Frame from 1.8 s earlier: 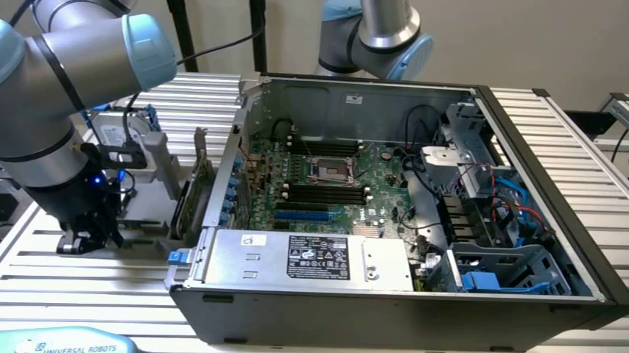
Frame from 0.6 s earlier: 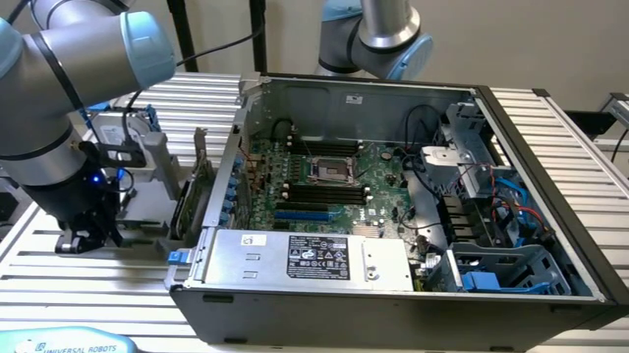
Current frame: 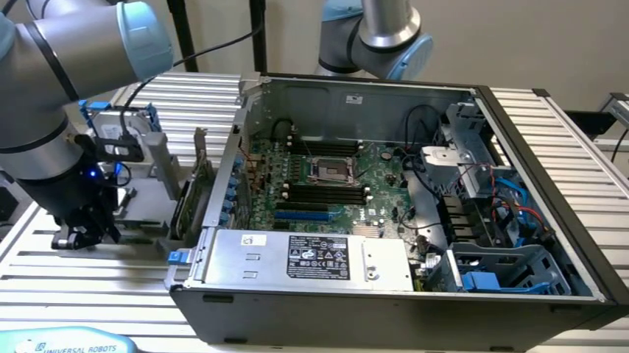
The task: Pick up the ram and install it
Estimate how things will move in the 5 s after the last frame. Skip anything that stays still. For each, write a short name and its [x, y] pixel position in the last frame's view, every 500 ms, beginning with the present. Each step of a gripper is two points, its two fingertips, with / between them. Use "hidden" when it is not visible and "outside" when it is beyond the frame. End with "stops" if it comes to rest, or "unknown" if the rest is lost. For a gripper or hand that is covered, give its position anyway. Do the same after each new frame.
green RAM module: [108, 244] [104, 238] [100, 229] [95, 220] [95, 209] [95, 198] [100, 187] [111, 175] [122, 163] [135, 151] [154, 150]
gripper: [111, 239]/[110, 241] [108, 234]/[107, 236] [104, 226]/[103, 229] [99, 218]/[97, 220] [94, 208]/[93, 210] [95, 198]/[93, 200] [102, 187]/[101, 189] [114, 174]/[113, 176] [127, 161]/[126, 163] [143, 150]/[142, 152] [163, 148]/[162, 150]

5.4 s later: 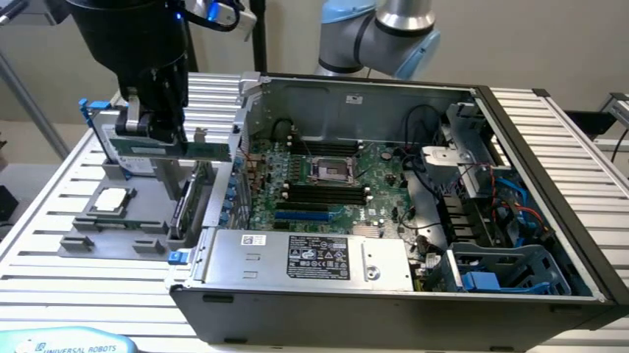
green RAM module: [170, 149] [191, 150] [211, 150] [230, 151] [250, 152] [270, 151] [288, 150] [302, 146] [311, 141] [318, 137] [324, 133]
gripper: [179, 148]/[178, 150] [199, 148]/[198, 150] [219, 149]/[218, 151] [238, 149]/[238, 151] [258, 150]/[258, 152] [278, 150]/[278, 152] [295, 149]/[295, 151] [307, 145]/[307, 147] [317, 140]/[317, 142] [324, 135]/[324, 137] [330, 131]/[330, 133]

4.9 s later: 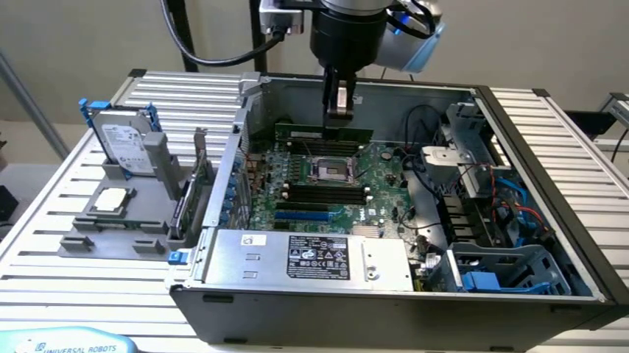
green RAM module: [323, 133] [328, 130] [333, 131] [336, 131] [336, 131] [336, 131] [336, 132] [336, 132] [336, 138] [335, 143] [334, 148]
gripper: [329, 132]/[329, 134] [333, 129]/[333, 130] [339, 127]/[339, 129] [340, 130]/[340, 131] [340, 130]/[340, 131] [340, 130]/[340, 131] [340, 130]/[340, 131] [340, 131]/[340, 133] [339, 136]/[340, 138] [339, 142]/[339, 143] [338, 147]/[339, 148]

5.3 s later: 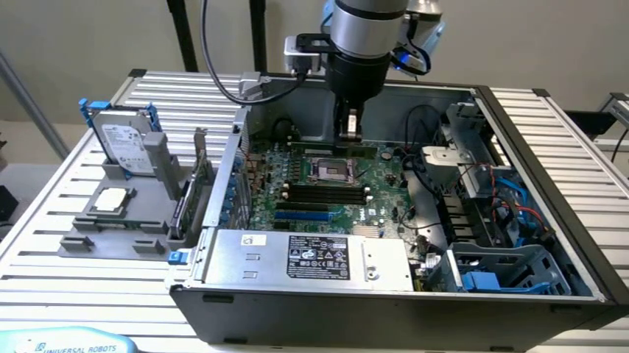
green RAM module: [333, 151] [333, 156] [332, 161] [331, 167] [330, 172] [329, 177] [329, 181] [328, 184] [327, 188] stops
gripper: [338, 150]/[338, 151] [338, 155]/[338, 157] [337, 161]/[337, 163] [336, 166]/[336, 168] [336, 171]/[336, 172] [336, 175]/[336, 176] [335, 178]/[335, 180] [334, 182]/[334, 184] stops

